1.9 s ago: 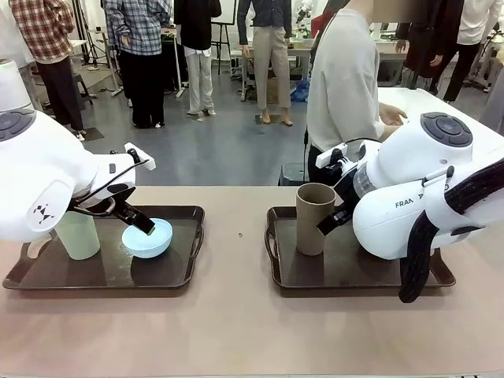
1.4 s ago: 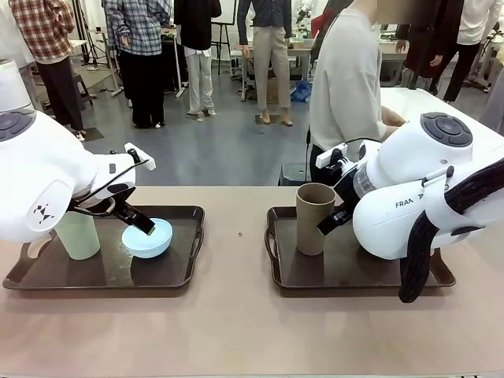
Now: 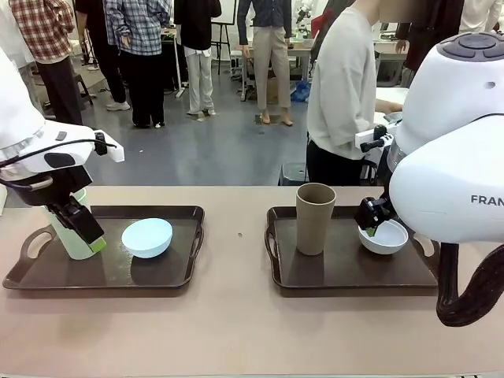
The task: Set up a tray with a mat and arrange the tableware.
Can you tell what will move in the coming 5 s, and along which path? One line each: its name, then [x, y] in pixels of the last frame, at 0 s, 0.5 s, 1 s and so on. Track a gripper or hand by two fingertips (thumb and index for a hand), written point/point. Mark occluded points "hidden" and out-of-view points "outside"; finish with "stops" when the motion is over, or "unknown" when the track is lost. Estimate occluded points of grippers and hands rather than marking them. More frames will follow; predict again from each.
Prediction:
blue-green cloth mat: [396, 119] [389, 125] [381, 132] [316, 133] [257, 134] [208, 136] [169, 146] [138, 155] [118, 160] [117, 163] [111, 167]
hand on the left: outside outside [367, 123]/[368, 130] [297, 121]/[295, 128] [254, 126]/[252, 133] [228, 134]/[225, 142] [187, 149]/[184, 158] [136, 144]/[132, 148] [103, 143]/[93, 144] [96, 148]/[81, 149] [89, 151]/[73, 153]
hand on the right: [400, 111]/[409, 113] [392, 117]/[399, 118] [384, 124]/[390, 122] [330, 125]/[337, 129] [264, 124]/[266, 128] [200, 122]/[196, 120] [160, 128]/[156, 126] [152, 145]/[151, 149] [147, 151]/[150, 159] [147, 150]/[154, 158] [144, 153]/[151, 161]
robot's left gripper: [99, 247]/[74, 225] [102, 244]/[77, 222] [57, 229]/[40, 223] [5, 179]/outside outside outside stops
robot's right gripper: [411, 217]/[368, 231] [402, 208]/[361, 222] [460, 205]/[423, 195] outside outside outside stops

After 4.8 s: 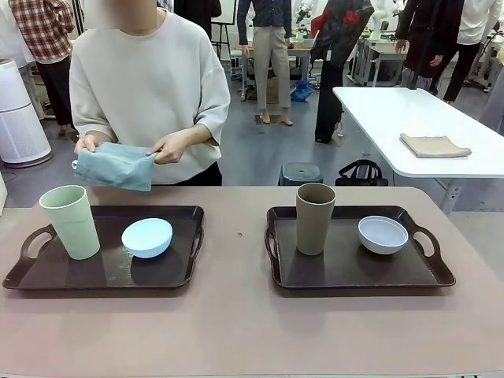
blue-green cloth mat: [116, 166] [105, 169] [113, 163] [121, 157] [130, 153] [146, 151] [157, 148] [155, 147] [152, 151] [154, 157] [156, 162]
hand on the left: [93, 150]/[77, 152] [83, 153]/[66, 154] [93, 143]/[76, 145] [103, 134]/[86, 136] [114, 126]/[98, 129] [130, 124]/[119, 132] [143, 114]/[139, 125] [147, 109]/[143, 125] [151, 111]/[145, 127] [158, 114]/[151, 128] [161, 118]/[154, 129]
hand on the right: [147, 153]/[154, 161] [139, 154]/[146, 162] [150, 155]/[154, 164] [161, 156]/[161, 165] [166, 151]/[164, 160] [150, 124]/[147, 130] [156, 116]/[158, 129] [162, 108]/[157, 128] [165, 107]/[156, 127] [166, 113]/[159, 128] [168, 119]/[164, 130]
robot's left gripper: outside outside outside outside outside outside outside outside/[3, 173] outside/[22, 138] outside/[22, 144] outside/[21, 143]
robot's right gripper: outside outside outside outside outside [490, 150]/[463, 126] [378, 121]/[339, 104] [316, 150]/[277, 140] [306, 153]/[268, 141] [304, 154]/[266, 143] [301, 158]/[263, 146]

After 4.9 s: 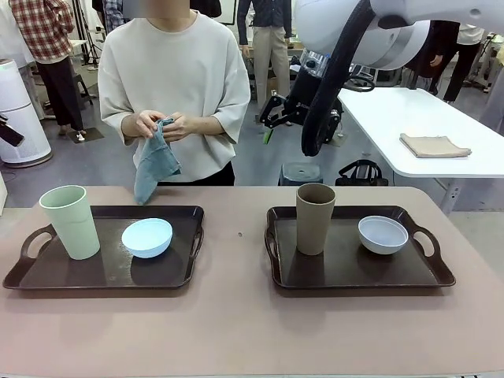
blue-green cloth mat: [156, 161] [157, 162] [158, 163] [159, 164] [157, 160] [147, 135] hidden [159, 113] [158, 114] hidden hidden
hand on the left: [163, 117]/[156, 128] [155, 119]/[149, 130] [146, 120]/[141, 131] [138, 121]/[134, 132] [113, 106]/[110, 116] [119, 87]/[119, 94] [128, 96]/[129, 104] [128, 84]/[131, 93] [126, 92]/[131, 101] [133, 96]/[134, 106] [142, 105]/[143, 113]
hand on the right: [166, 118]/[161, 129] [177, 122]/[172, 133] [187, 126]/[183, 136] [198, 130]/[194, 140] [210, 139]/[207, 149] [206, 155]/[205, 165] outside outside [194, 92]/[188, 99] [192, 93]/[186, 100] [190, 100]/[184, 108]
robot's left gripper: outside/[22, 144] outside/[11, 158] outside/[18, 189] outside/[16, 204] outside/[18, 201] outside/[25, 200] [9, 218]/[33, 195] [16, 218]/[39, 195] [40, 223]/[59, 203] [48, 225]/[67, 205] [62, 228]/[80, 209]
robot's right gripper: [304, 155]/[266, 143] [259, 164]/[222, 157] [229, 180]/[193, 178] [206, 197]/[169, 198] [205, 201]/[169, 202] [189, 226]/[150, 233] [191, 226]/[152, 232] [191, 224]/[154, 230] [190, 224]/[153, 229] [186, 226]/[149, 231] [182, 227]/[146, 232]

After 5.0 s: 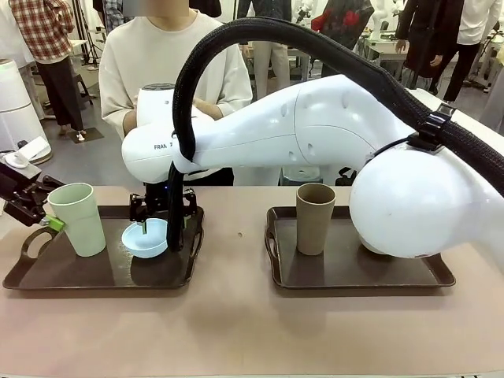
light green cup: [79, 219] [85, 218] [90, 220] [90, 220] [89, 220] [70, 204] [40, 175] [29, 163] [25, 158] stops
light blue bowl: [147, 238] [147, 238] [147, 238] [147, 238] [145, 239] [141, 226] [133, 203] [128, 195] stops
blue-green cloth mat: hidden hidden hidden [155, 137] [152, 137] [154, 133] [150, 143] [135, 184] [121, 220] [109, 251] [105, 263]
hand on the left: [142, 105]/[143, 113] [140, 94]/[143, 103] [142, 101]/[144, 109] [127, 107]/[120, 115] [94, 100]/[94, 107] [74, 78]/[83, 89] [65, 85]/[74, 98] [45, 147]/[48, 159] [28, 189]/[26, 205] [11, 217]/[7, 241] [31, 214]/[28, 237]
hand on the right: [190, 100]/[184, 108] [191, 102]/[185, 109] [192, 106]/[187, 112] [195, 109]/[197, 117] [212, 107]/[212, 114] [225, 100]/[223, 106] outside [198, 185]/[205, 192] [193, 206]/[203, 220] [186, 241]/[200, 267] [190, 235]/[202, 260]
robot's left gripper: [62, 228]/[80, 209] [76, 228]/[95, 209] [84, 231]/[100, 215] [87, 230]/[99, 217] [90, 228]/[97, 220] [68, 224]/[87, 205] [20, 182]/[44, 160] [7, 171]/[32, 150] stops
robot's right gripper: [182, 227]/[146, 232] [182, 227]/[146, 231] [182, 230]/[150, 234] [178, 236]/[156, 239] [168, 239]/[165, 239] [172, 230]/[170, 231] [161, 194]/[159, 194] [157, 186]/[155, 187] stops

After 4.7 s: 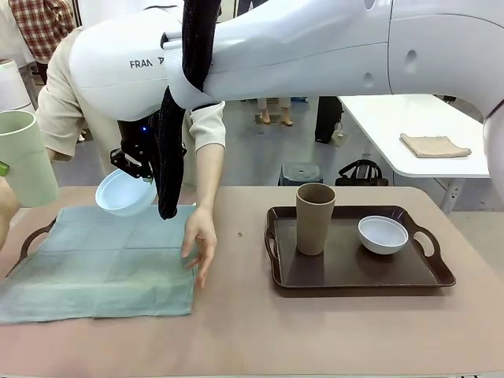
light green cup: [25, 158] [25, 158] [25, 158] [31, 163] [47, 176] [61, 187] [64, 190] [67, 198] [71, 209] [73, 217] [75, 222]
light blue bowl: [126, 191] [126, 191] [126, 191] [128, 195] [132, 205] [137, 213] [139, 215] [140, 223] [141, 237] [143, 244] [144, 244]
hand on the left: [4, 228]/[0, 255] [49, 204]/[46, 224] [94, 180]/[93, 193] [122, 171]/[121, 179] [126, 183]/[122, 190] [129, 194]/[124, 199] [130, 194]/[125, 199] outside outside outside [292, 185]/[291, 192]
hand on the right: [184, 255]/[199, 286] [194, 222]/[205, 243] [204, 189]/[210, 199] [215, 172]/[219, 177] [226, 181]/[232, 186] [235, 187]/[243, 193] [237, 187]/[245, 193] [250, 185]/[257, 190] [268, 180]/[273, 184] [278, 173]/[283, 176] outside
robot's left gripper: [8, 172]/[33, 150] [8, 172]/[33, 150] [8, 172]/[33, 150] [8, 172]/[33, 150] [20, 181]/[44, 160] [55, 201]/[73, 180] [57, 202]/[74, 182] [62, 214]/[78, 194] [63, 223]/[79, 202] [66, 232]/[82, 212] [65, 235]/[83, 213]
robot's right gripper: [158, 189]/[156, 189] [158, 189]/[156, 189] [158, 189]/[156, 189] [158, 189]/[156, 189] [158, 196]/[156, 196] [165, 216]/[163, 216] [167, 217]/[165, 217] [166, 224]/[164, 224] [167, 242]/[165, 242] [168, 247]/[166, 247] [186, 244]/[152, 245]

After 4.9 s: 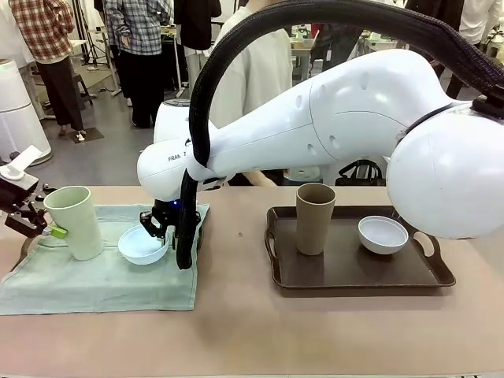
beige cloth mat: hidden hidden [434, 146] [434, 146] [434, 146] [435, 146] [435, 138] [436, 133] [439, 133] [408, 134] [369, 139]
hand on the left: [280, 187]/[280, 195] [338, 176]/[337, 183] [390, 163]/[389, 170] [423, 143]/[422, 150] [444, 144]/[447, 148] [453, 149]/[466, 151] [445, 134]/[456, 141] [438, 122]/[446, 134] outside [392, 126]/[395, 133] [343, 131]/[345, 139]
hand on the right: outside outside [360, 141]/[369, 142] [391, 127]/[401, 126] [408, 129]/[418, 127] [416, 130]/[425, 128] [423, 124]/[433, 122] [427, 118]/[438, 117] outside [405, 116]/[414, 118] [383, 123]/[391, 123]
robot's left gripper: [66, 236]/[84, 214] [57, 231]/[72, 211] [6, 228]/[21, 208] [2, 213]/outside [42, 190]/[12, 174] [54, 186]/[22, 172] [52, 186]/[21, 173] [51, 188]/[19, 175] [19, 192]/outside [13, 188]/outside [10, 186]/outside
robot's right gripper: [184, 244]/[152, 245] [186, 235]/[157, 236] [203, 213]/[160, 215] [230, 212]/[185, 215] [265, 197]/[215, 199] [277, 194]/[225, 194] [275, 194]/[223, 194] [282, 198]/[231, 197] [379, 229]/[325, 215] [476, 235]/[418, 208] [481, 246]/[419, 225]

